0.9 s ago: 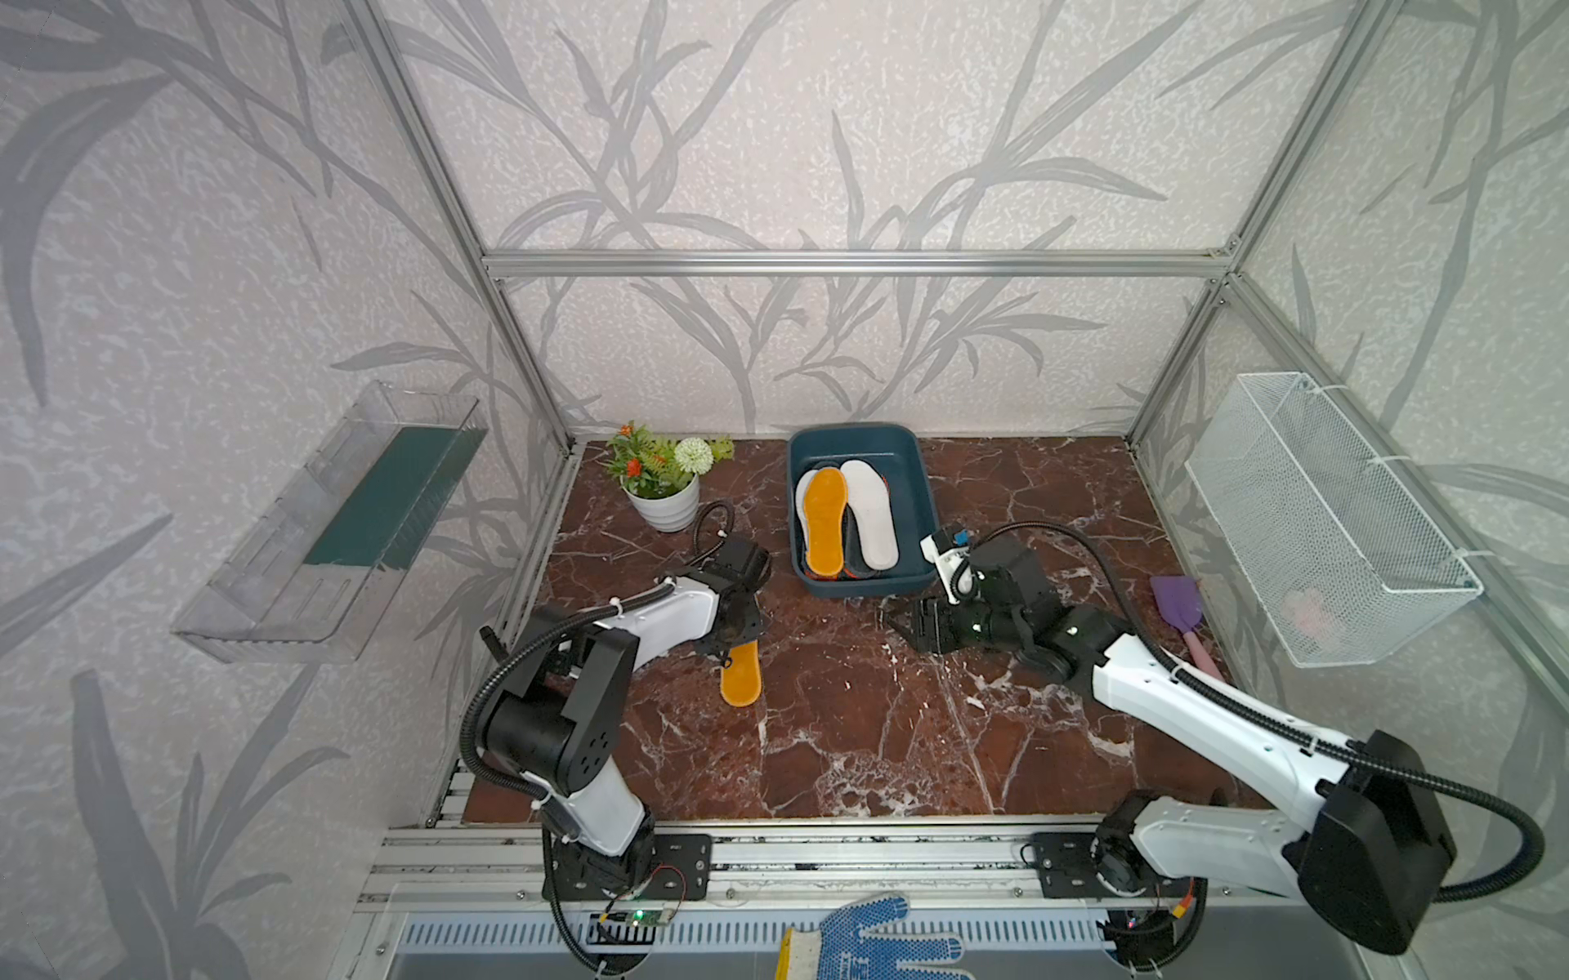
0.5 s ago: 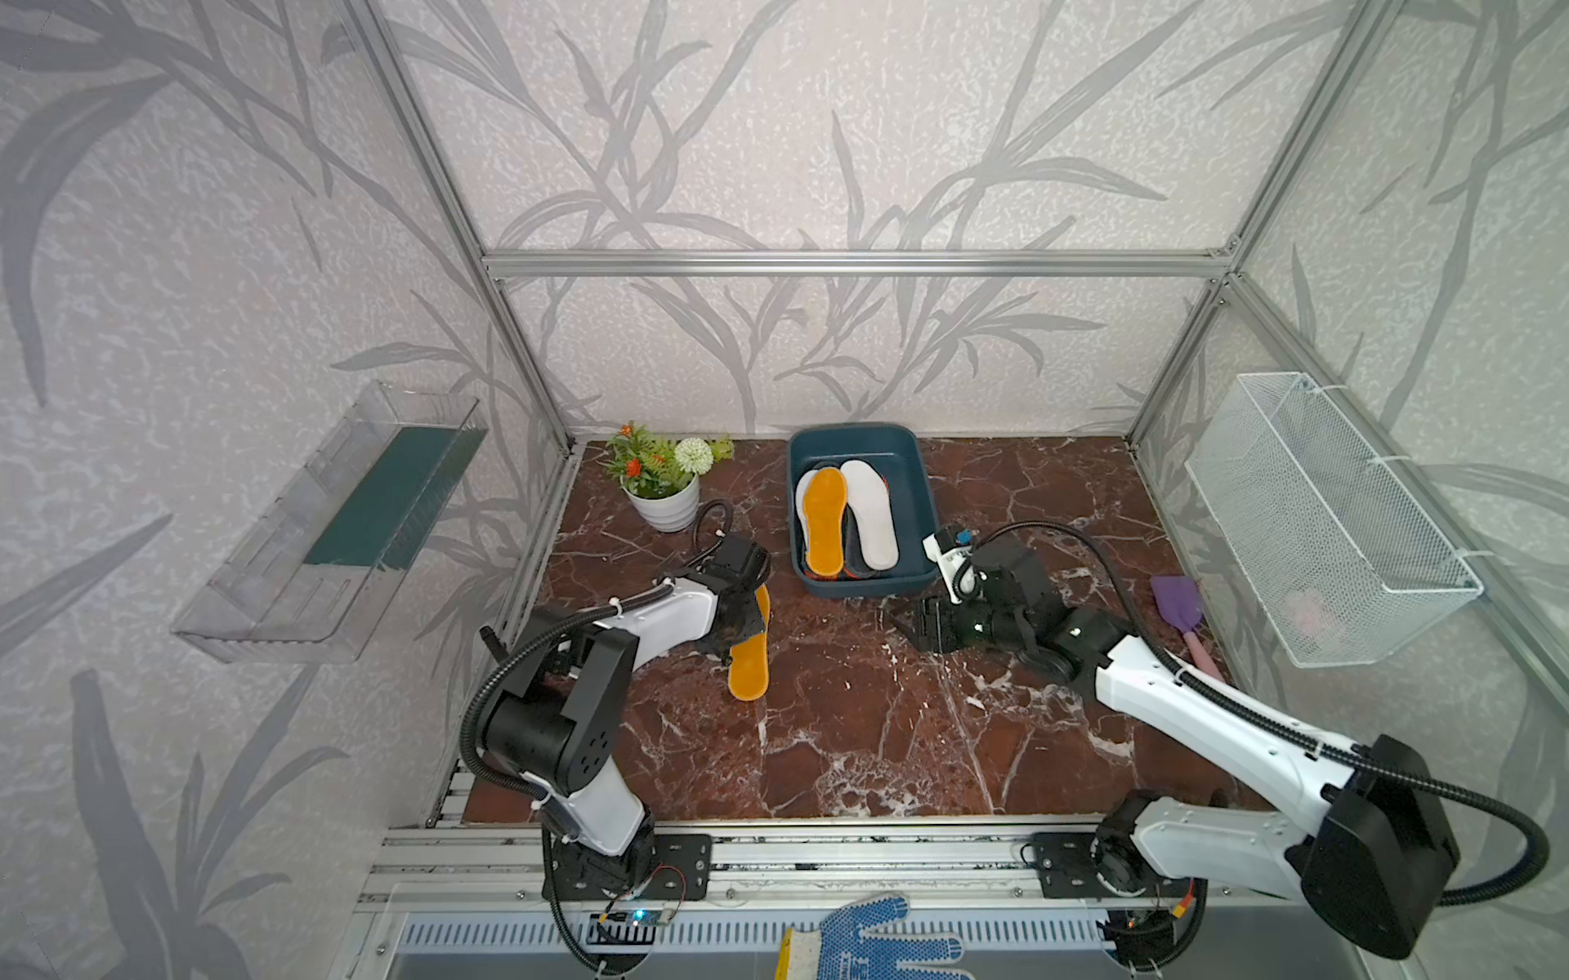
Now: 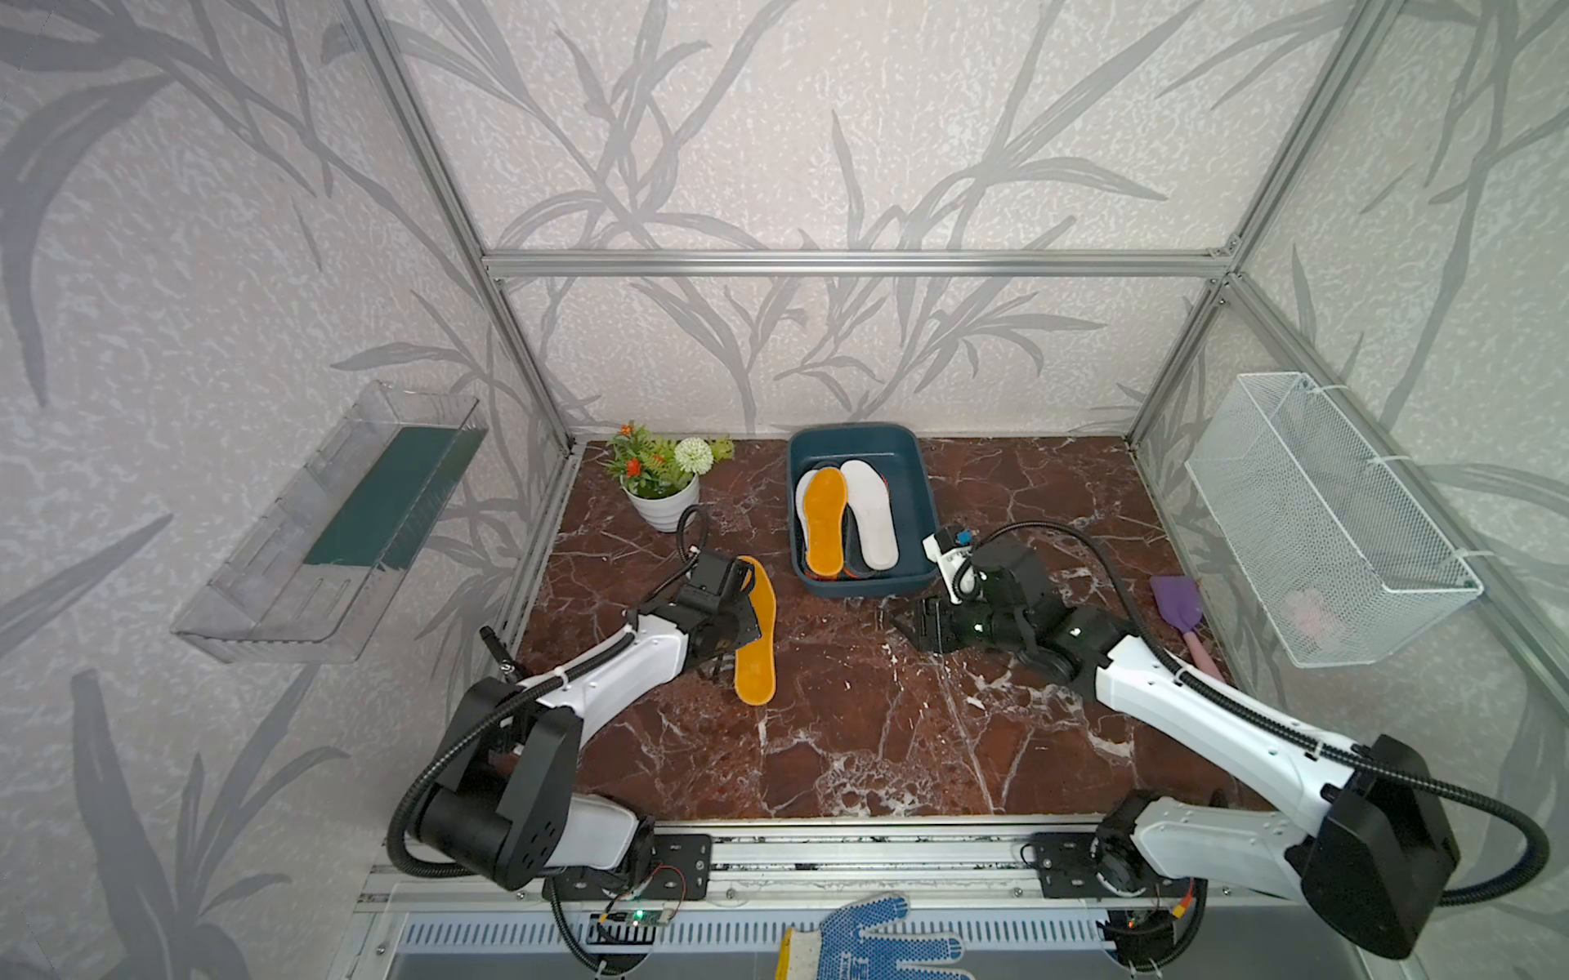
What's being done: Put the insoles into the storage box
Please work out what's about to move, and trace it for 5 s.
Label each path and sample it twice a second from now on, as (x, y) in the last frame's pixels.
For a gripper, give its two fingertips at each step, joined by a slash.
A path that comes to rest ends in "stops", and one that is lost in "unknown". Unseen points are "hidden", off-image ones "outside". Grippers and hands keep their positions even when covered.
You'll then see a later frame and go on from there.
orange insole: (753, 632) (765, 610) (809, 581) (818, 581) (846, 549) (877, 508) (866, 504) (862, 503) (866, 514) stops
robot's left gripper: (736, 627)/(737, 627) (750, 612)/(751, 611) (792, 586)/(793, 586) (804, 586)/(806, 586) (786, 590)/(816, 587) (721, 584)/(780, 576) (674, 599)/(736, 584) (670, 601)/(733, 586) (667, 603)/(731, 587) (650, 606)/(717, 591) (625, 612)/(695, 595)
robot's right gripper: (889, 618)/(921, 610) (874, 621)/(901, 612) (843, 624)/(864, 617) (832, 601)/(843, 598) (835, 594)/(837, 593) (888, 510)/(890, 510) (871, 517)/(873, 518) (870, 507)/(872, 507) (873, 519)/(881, 520) (862, 514)/(907, 509) (961, 570)/(1022, 556)

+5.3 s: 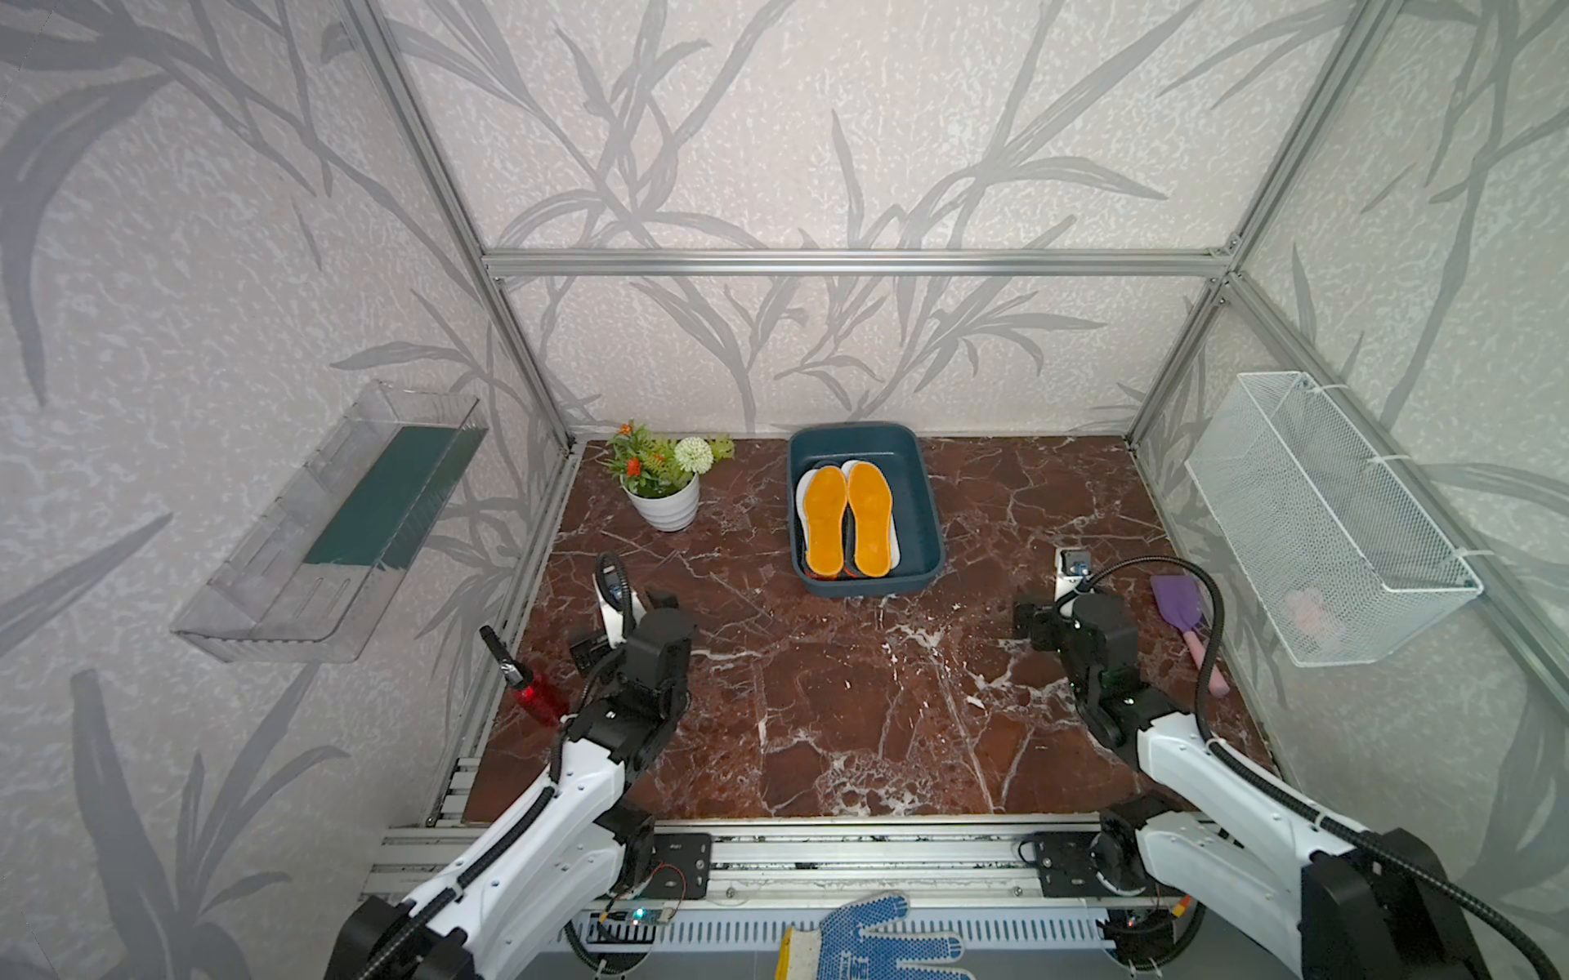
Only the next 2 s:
robot's left gripper: (579, 620)/(645, 592) (591, 598)/(649, 580) (600, 585)/(660, 569) stops

